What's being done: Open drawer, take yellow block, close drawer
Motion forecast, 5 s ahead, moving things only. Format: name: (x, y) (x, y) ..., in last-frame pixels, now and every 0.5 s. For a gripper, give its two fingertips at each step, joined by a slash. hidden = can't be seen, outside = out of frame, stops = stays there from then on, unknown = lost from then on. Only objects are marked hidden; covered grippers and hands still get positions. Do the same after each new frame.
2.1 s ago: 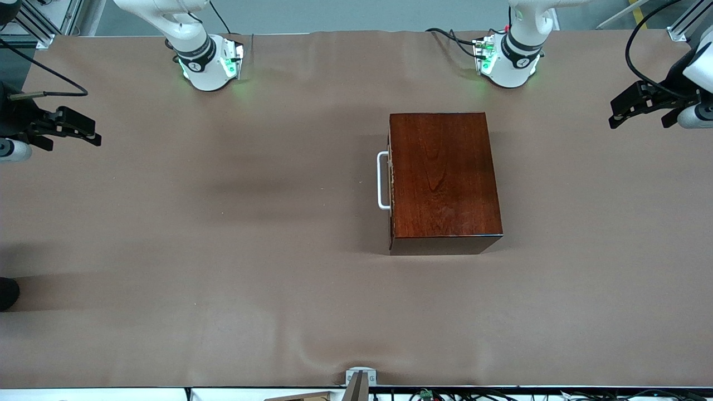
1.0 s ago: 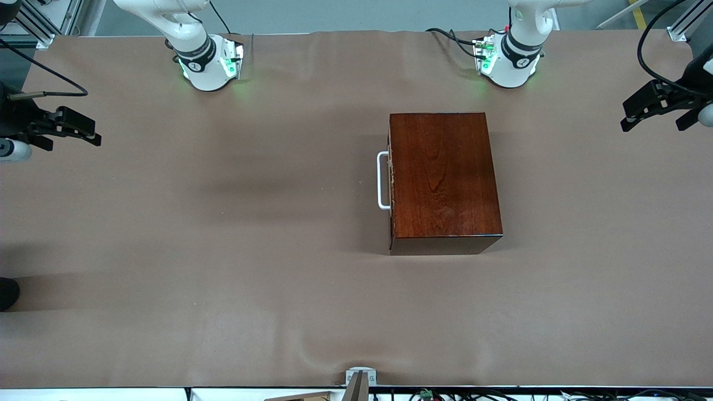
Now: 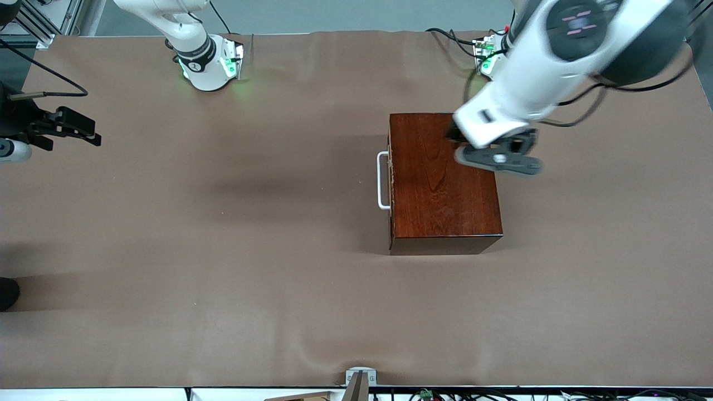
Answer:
wooden drawer with white handle: (433, 182) (433, 182) (433, 182) (433, 182) (433, 182) (433, 182) (429, 182) (415, 182) (401, 182) (391, 183) (388, 183)
robot's left gripper: (455, 145)/(498, 154) (385, 152)/(424, 156) (347, 174)/(381, 169) (344, 173)/(376, 168) (350, 175)/(380, 169) (355, 179)/(384, 172) (349, 184)/(378, 177) (323, 183)/(353, 176) (312, 185)/(342, 176) (307, 185)/(337, 177) (304, 185)/(334, 177)

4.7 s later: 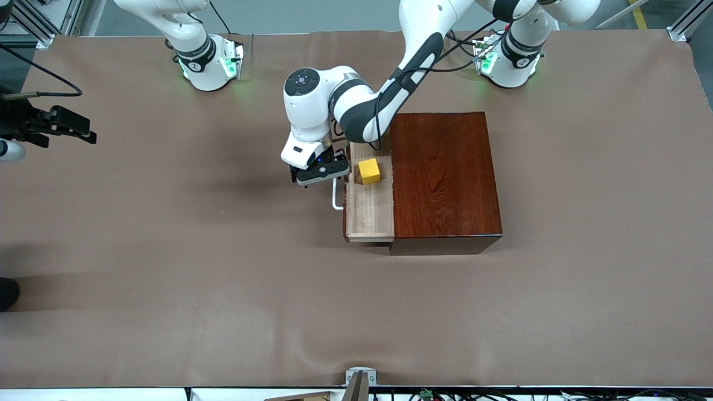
robot's left gripper: (306, 185)/(336, 177) (299, 184)/(330, 176) (303, 181)/(334, 172) (338, 164)/(376, 155) (433, 158)/(477, 143) (517, 151)/(562, 134) (587, 139)/(638, 130) (610, 135)/(662, 130) (608, 137)/(660, 133) stops
robot's right gripper: (50, 143)/(94, 139) (45, 144)/(90, 140) (45, 147)/(89, 143) (55, 151)/(98, 153) (97, 166)/(135, 172) (153, 161)/(189, 176) (228, 155)/(257, 179) (279, 154)/(300, 183) (309, 153)/(325, 184) (332, 158)/(343, 189) (344, 157)/(352, 188)

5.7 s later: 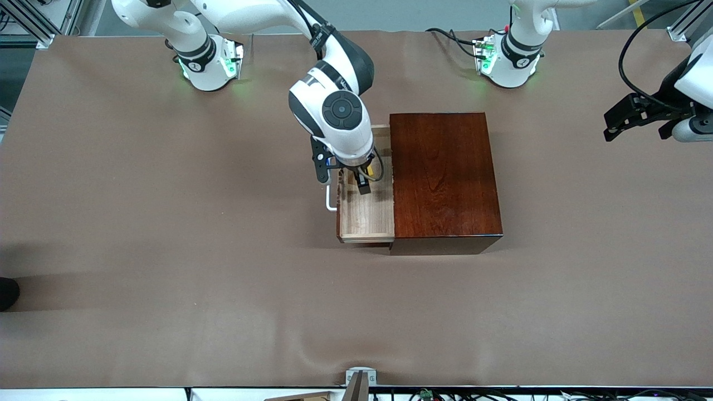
yellow block: (362, 172) (362, 172) (362, 172) (360, 176) (345, 189) (315, 203) (271, 211) (228, 216) (192, 217) (164, 216) (151, 214)
robot's left gripper: (608, 138)/(659, 135) (612, 138)/(663, 135) (613, 136)/(664, 134) (610, 136)/(662, 134) (599, 135)/(650, 134) (533, 148)/(580, 145) (464, 161)/(507, 155) (382, 161)/(422, 151) (313, 161)/(347, 147) (285, 184)/(313, 169) (292, 190)/(313, 172)
robot's right gripper: (358, 156)/(364, 186) (358, 156)/(364, 184) (359, 165)/(363, 182) (358, 172)/(361, 190) (342, 181)/(345, 201) (311, 197)/(318, 216) (262, 205)/(273, 223) (219, 217)/(233, 232) (181, 217)/(197, 228) (157, 216)/(174, 223) (140, 215)/(158, 219)

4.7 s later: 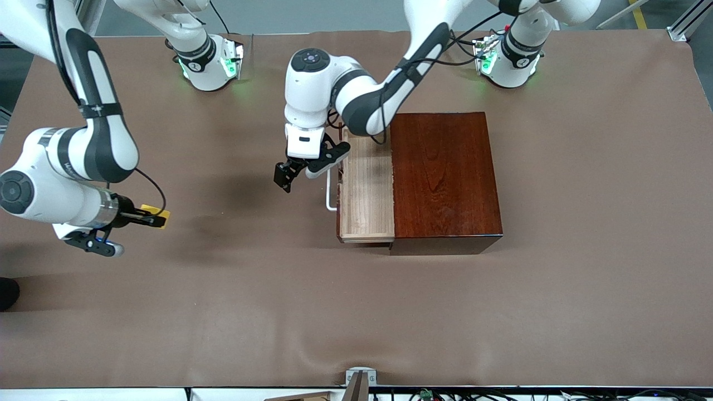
wooden drawer with white handle: (384, 183) (384, 183) (385, 183) (388, 183) (395, 183) (405, 182) (417, 182) (430, 182) stops
robot's left gripper: (286, 190)/(311, 173) (299, 193)/(319, 173) (304, 197)/(322, 176) (307, 197)/(325, 176) (317, 198)/(334, 175) (338, 199)/(352, 173) (362, 194)/(374, 167) (357, 193)/(373, 167) (369, 186)/(399, 163) (449, 172)/(491, 154) (554, 167)/(602, 153)
robot's right gripper: (145, 216)/(163, 221) (140, 214)/(158, 218) (141, 217)/(158, 219) (146, 219)/(162, 220) (142, 219)/(166, 221) (128, 221)/(158, 223) (112, 220)/(147, 221) (95, 207)/(133, 206) (78, 191)/(119, 189) (67, 154)/(113, 150) (74, 140)/(120, 135)

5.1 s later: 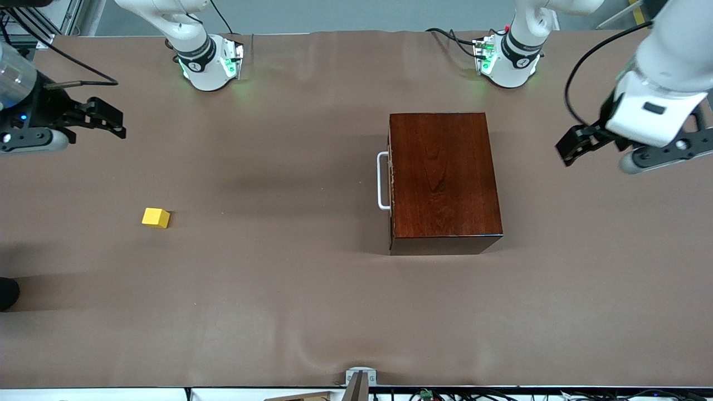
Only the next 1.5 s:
robot's left gripper: (567, 162)/(616, 148) (588, 147)/(640, 137) (594, 145)/(644, 139) (597, 126)/(646, 122)

